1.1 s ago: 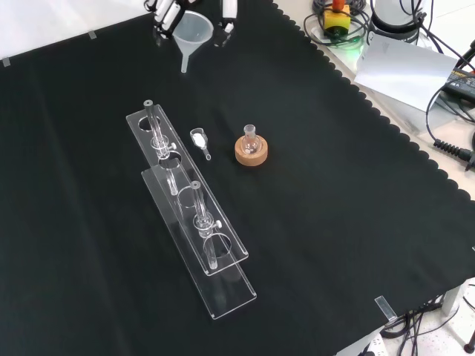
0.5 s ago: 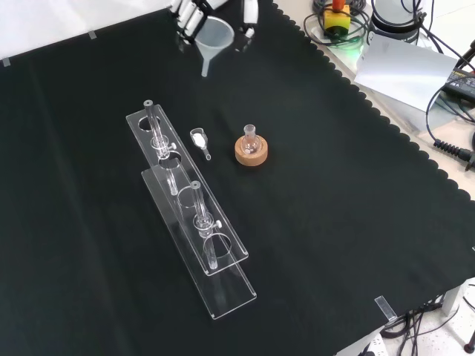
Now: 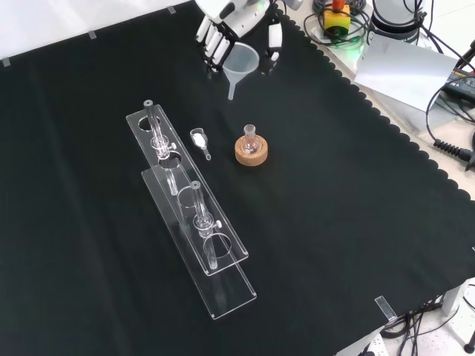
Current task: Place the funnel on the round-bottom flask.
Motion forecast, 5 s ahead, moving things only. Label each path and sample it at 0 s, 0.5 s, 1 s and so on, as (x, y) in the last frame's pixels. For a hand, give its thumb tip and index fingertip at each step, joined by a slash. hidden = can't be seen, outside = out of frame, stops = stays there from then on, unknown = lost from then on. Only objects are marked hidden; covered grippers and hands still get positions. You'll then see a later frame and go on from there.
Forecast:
translucent plastic funnel: (238, 65) (243, 78) (249, 86) (252, 90) (255, 93) (252, 83) (249, 81) (250, 90) (254, 91) stops
white five-fingered robot hand: (264, 72)/(217, 73) (268, 84)/(223, 86) (272, 91)/(229, 94) (276, 95)/(233, 99) (279, 97)/(236, 102) (276, 87)/(232, 90) (274, 86)/(230, 88) (274, 94)/(231, 99) (278, 96)/(235, 100) (279, 97)/(236, 102) (279, 98)/(237, 104)

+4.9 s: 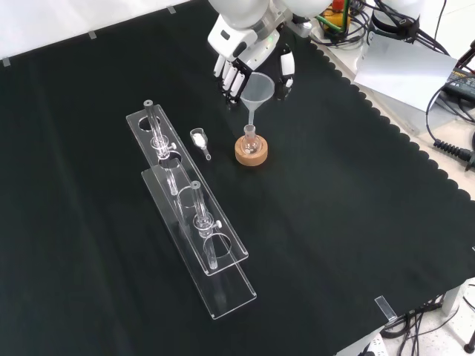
translucent plastic funnel: (256, 93) (257, 97) (256, 99) (256, 101) (256, 104) (255, 106) (255, 109) (254, 112) (252, 114) stops
white five-fingered robot hand: (279, 98)/(237, 103) (281, 101)/(237, 107) (280, 102)/(237, 108) (280, 104)/(237, 110) (279, 107)/(236, 113) (278, 110)/(236, 117) (278, 112)/(236, 119) (279, 114)/(234, 122) (281, 114)/(225, 123) (274, 101)/(215, 107) (261, 80)/(202, 79)

